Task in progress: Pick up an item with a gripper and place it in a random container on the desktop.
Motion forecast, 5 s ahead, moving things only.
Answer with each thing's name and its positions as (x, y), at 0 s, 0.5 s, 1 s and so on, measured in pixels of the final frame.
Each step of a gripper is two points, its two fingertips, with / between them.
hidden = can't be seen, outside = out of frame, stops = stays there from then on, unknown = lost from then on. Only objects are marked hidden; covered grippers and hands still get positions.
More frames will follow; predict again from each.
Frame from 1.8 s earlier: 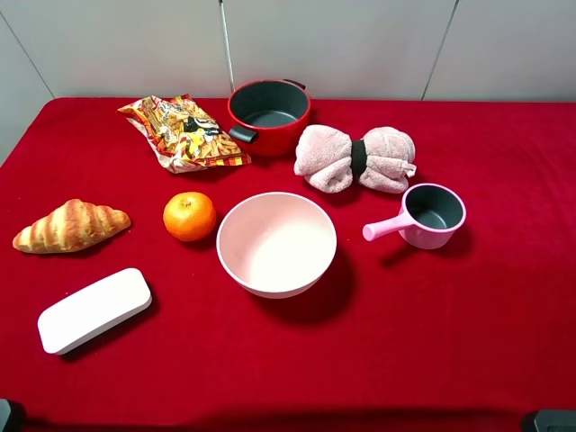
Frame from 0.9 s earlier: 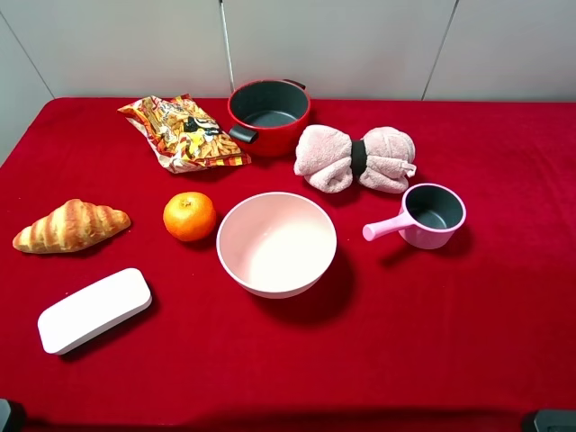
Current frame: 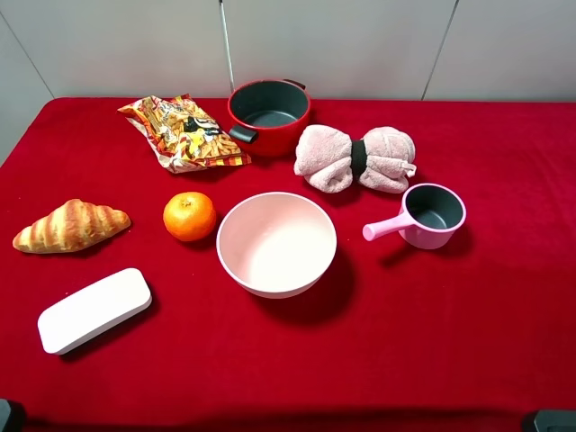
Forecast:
black robot gripper: outside outside outside (15, 202)/(8, 164) (41, 218)/(35, 177) (63, 225)/(60, 189) (71, 237)/(71, 203) (78, 245)/(79, 213) (78, 250)/(79, 219) (76, 253)/(79, 223) (79, 247)/(81, 220)

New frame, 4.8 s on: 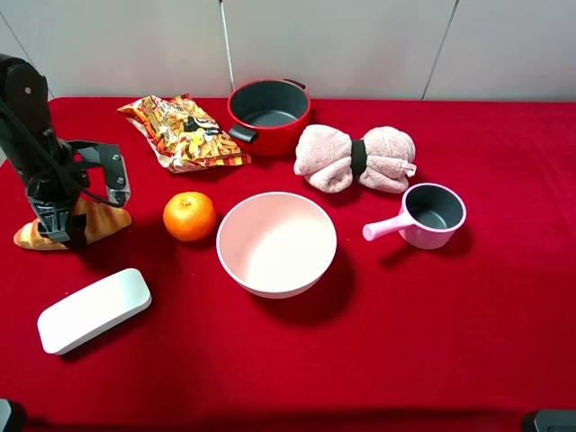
golden croissant: (73, 225) (74, 223) (76, 218) (79, 202) (81, 186) (92, 169) (140, 148) (193, 147) (248, 158) (287, 181) (292, 202)
black robot gripper: (78, 247)/(80, 220) (80, 245)/(82, 218) (83, 240)/(85, 212) (90, 222)/(90, 192) (96, 205)/(95, 171) (110, 187)/(109, 151) (157, 169)/(158, 131) (209, 170)/(212, 132) (263, 186)/(268, 149) (304, 213)/(309, 177) (315, 231)/(318, 197)

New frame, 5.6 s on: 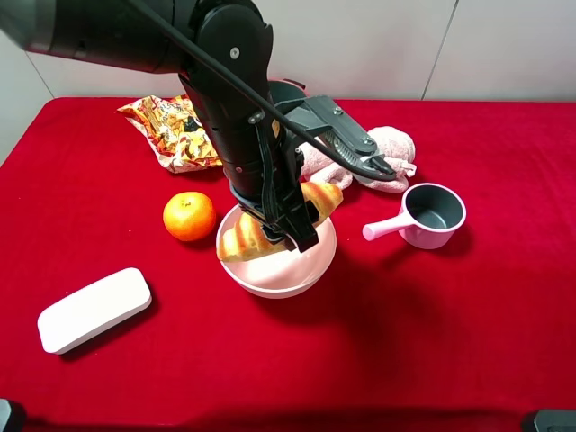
golden croissant: (278, 223) (276, 225) (283, 231) (290, 240) stops
black robot gripper: (309, 247)/(311, 214) (308, 247)/(310, 215) (308, 250)/(317, 219) (307, 253)/(321, 220) (305, 246)/(319, 211) (291, 223)/(302, 181) (268, 191)/(269, 139) outside outside outside outside

